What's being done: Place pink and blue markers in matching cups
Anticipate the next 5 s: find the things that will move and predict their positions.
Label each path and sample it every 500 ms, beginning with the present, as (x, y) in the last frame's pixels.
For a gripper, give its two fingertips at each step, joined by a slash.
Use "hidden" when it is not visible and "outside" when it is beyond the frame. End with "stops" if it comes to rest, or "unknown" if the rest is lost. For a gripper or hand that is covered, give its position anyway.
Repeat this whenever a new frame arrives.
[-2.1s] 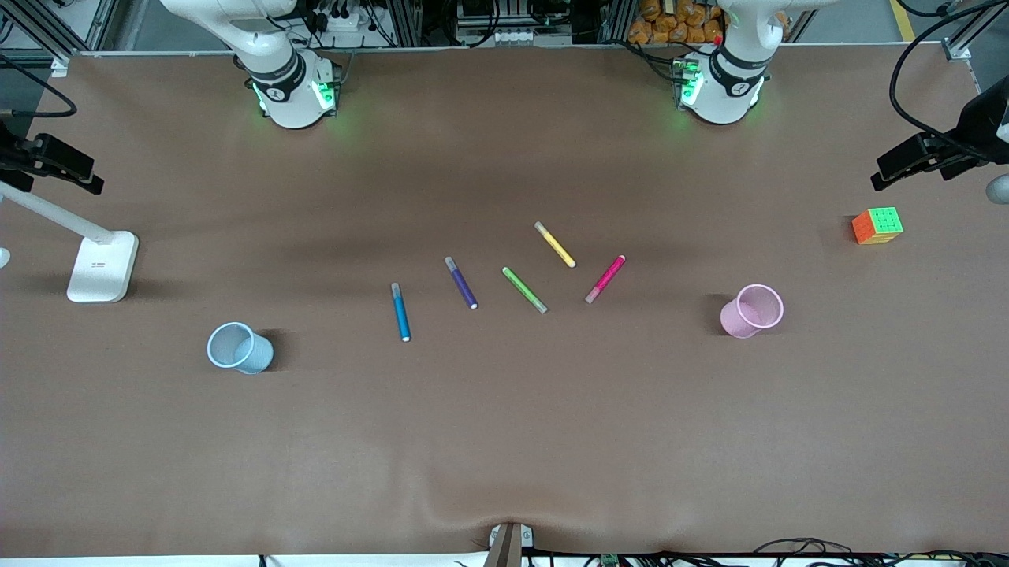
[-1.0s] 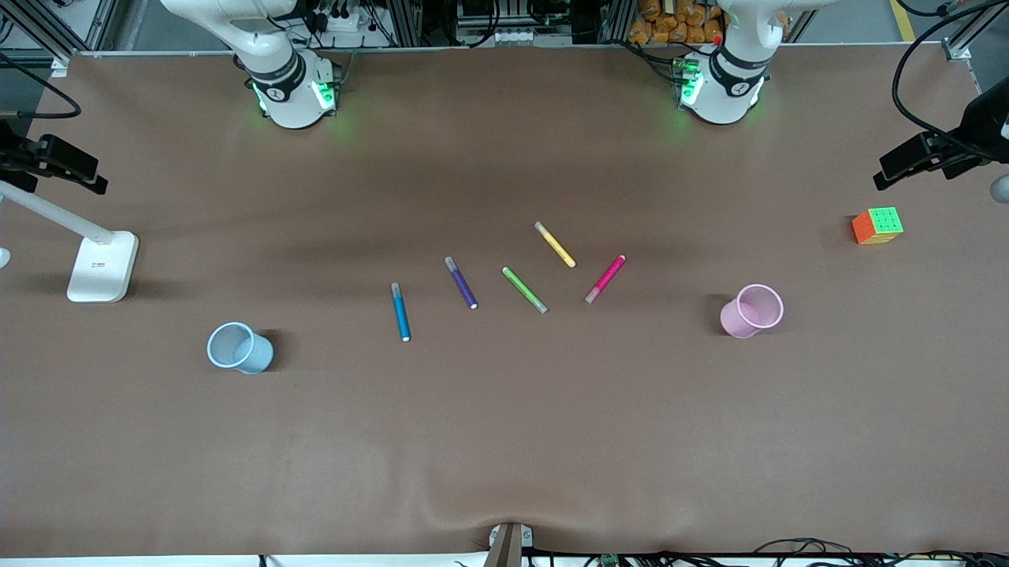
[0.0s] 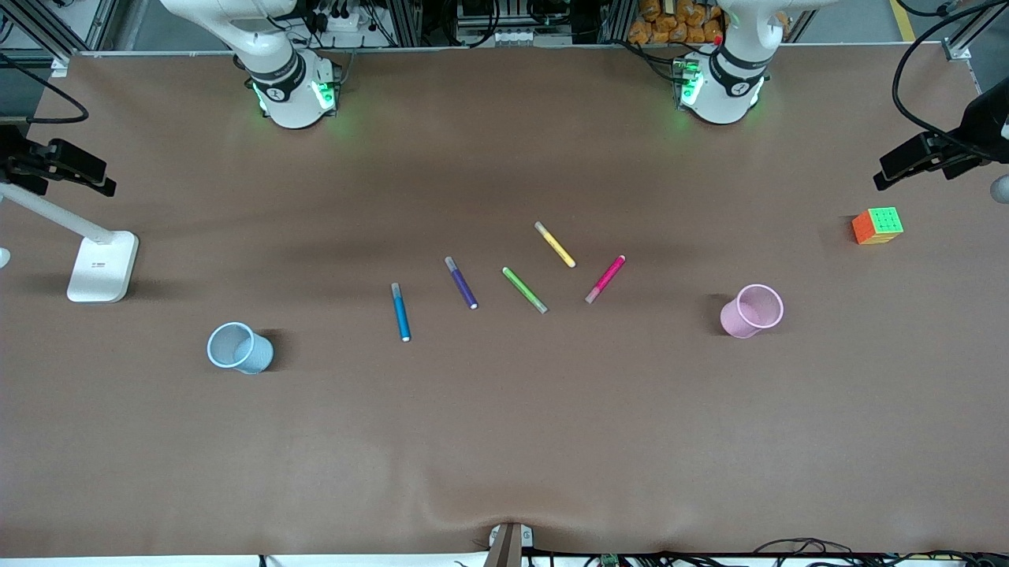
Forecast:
robot's left gripper: (881, 187)/(945, 175) (877, 190)/(941, 178) (858, 201)/(921, 191) (787, 243)/(846, 240) (699, 253)/(753, 258) (651, 256)/(698, 264) (605, 263)/(648, 273) (590, 267)/(630, 278) (594, 278)/(624, 289) stops
robot's right gripper: (49, 190)/(112, 190) (51, 190)/(114, 191) (53, 190)/(115, 191) (56, 190)/(118, 191) (66, 191)/(128, 191) (96, 192)/(157, 193) (160, 215)/(218, 214) (213, 234)/(270, 228) (257, 251)/(311, 242) (276, 258)/(330, 246) (324, 281)/(371, 262)

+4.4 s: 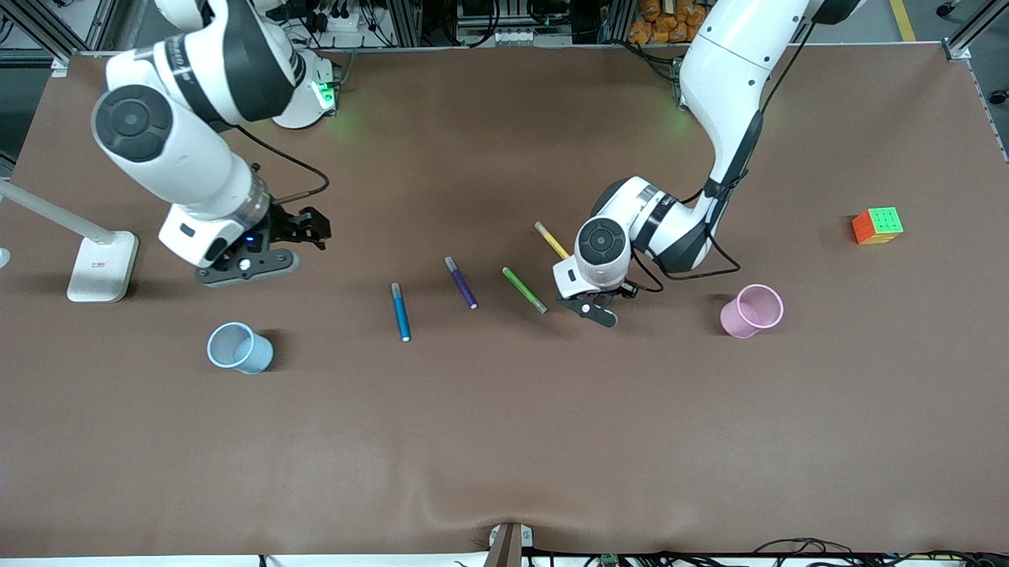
blue marker: (400, 312) (400, 312) (400, 312) (400, 312) (400, 312) (400, 312) (400, 312) (402, 311) (400, 314) (382, 325) (327, 334)
robot's left gripper: (597, 281)/(619, 291) (597, 283)/(617, 292) (596, 284)/(614, 292) (595, 285)/(611, 292) (595, 286)/(609, 293) (597, 288)/(606, 292) (598, 288)/(604, 292) (594, 291)/(600, 295) (594, 291)/(601, 295) (610, 296)/(617, 300) (667, 308)/(676, 311)
robot's right gripper: (267, 255)/(321, 244) (312, 277)/(361, 258) (372, 301)/(414, 281) (373, 302)/(411, 285) (378, 293)/(415, 276) (380, 300)/(416, 284) (380, 300)/(416, 284) (386, 298)/(409, 288) (395, 295)/(402, 292) (373, 307)/(381, 305) (319, 310)/(328, 308)

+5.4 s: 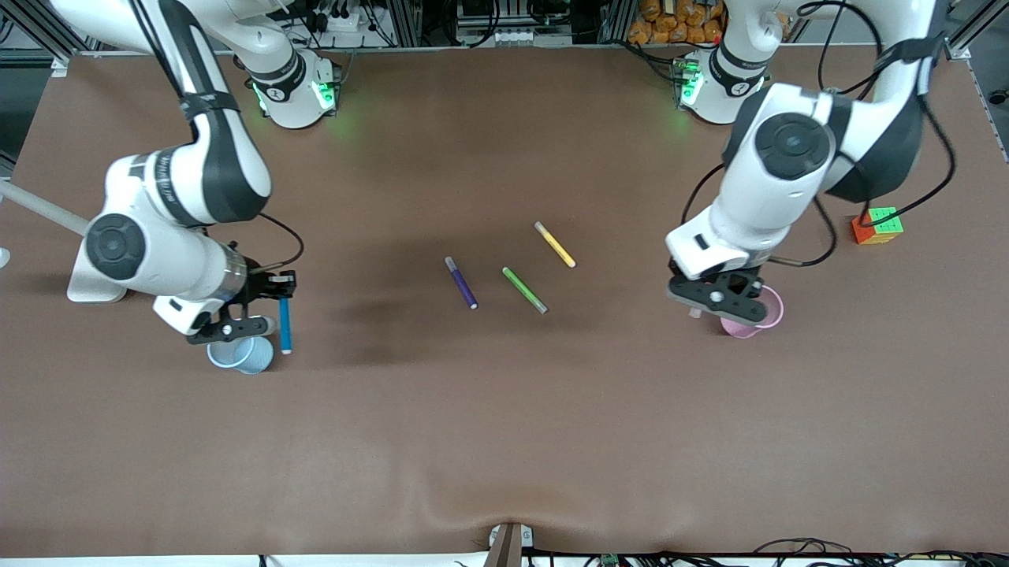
blue marker: (285, 323) (246, 316) (232, 320) (218, 325) (207, 329) hidden hidden hidden hidden hidden hidden
pink marker: (708, 290) (777, 276) (797, 279) (817, 282) (829, 287) (803, 295) (777, 304) (764, 309) (755, 312) stops
robot's left gripper: (697, 298)/(707, 301) (776, 289)/(788, 293) (833, 283)/(845, 288) (824, 291)/(833, 297) (811, 291)/(818, 299) (790, 300)/(796, 308) (770, 309)/(774, 317) (761, 311)/(765, 319) (755, 310)/(759, 318) (755, 302)/(766, 324) (758, 289)/(778, 332)
robot's right gripper: (279, 294)/(288, 292) (238, 284)/(248, 283) (223, 270)/(233, 269) (186, 276)/(197, 272) (165, 284)/(175, 279) (156, 298)/(164, 291) (170, 303)/(177, 296) (178, 321)/(185, 314) (184, 327)/(191, 320) (189, 351)/(211, 331) (183, 362)/(221, 328)

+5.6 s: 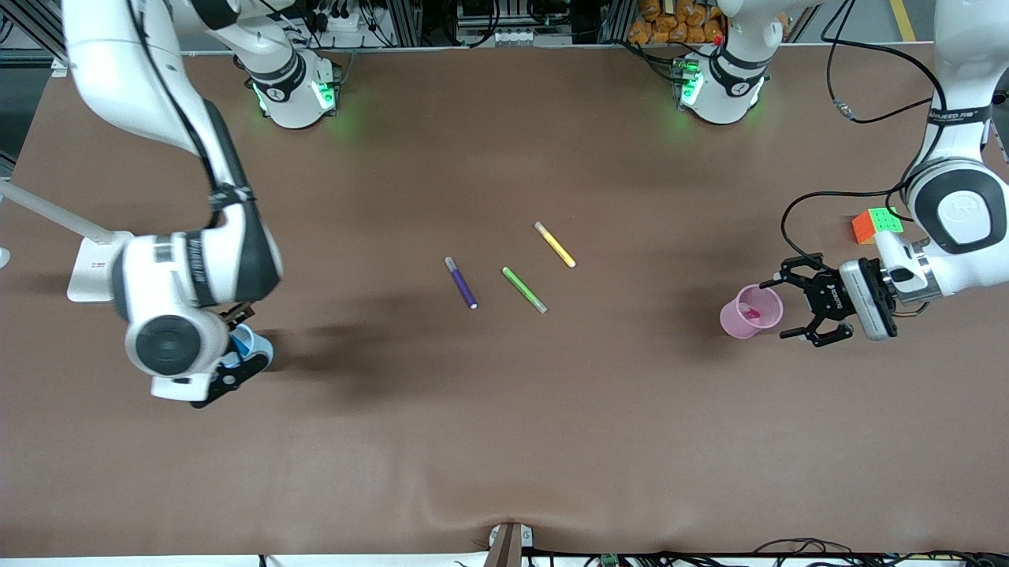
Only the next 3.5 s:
robot's left gripper: (763, 290)/(784, 334) (787, 278)/(813, 322) (788, 254)/(830, 286) (791, 233)/(848, 248) (871, 215)/(937, 215) (895, 201)/(967, 196) (882, 192)/(952, 184) (870, 173)/(938, 165)
robot's right gripper: (188, 346)/(234, 318) (155, 343)/(207, 320) (78, 304)/(142, 287) (32, 238)/(101, 233) (32, 207)/(100, 209) (39, 193)/(102, 200) (48, 192)/(111, 198) (49, 192)/(113, 195)

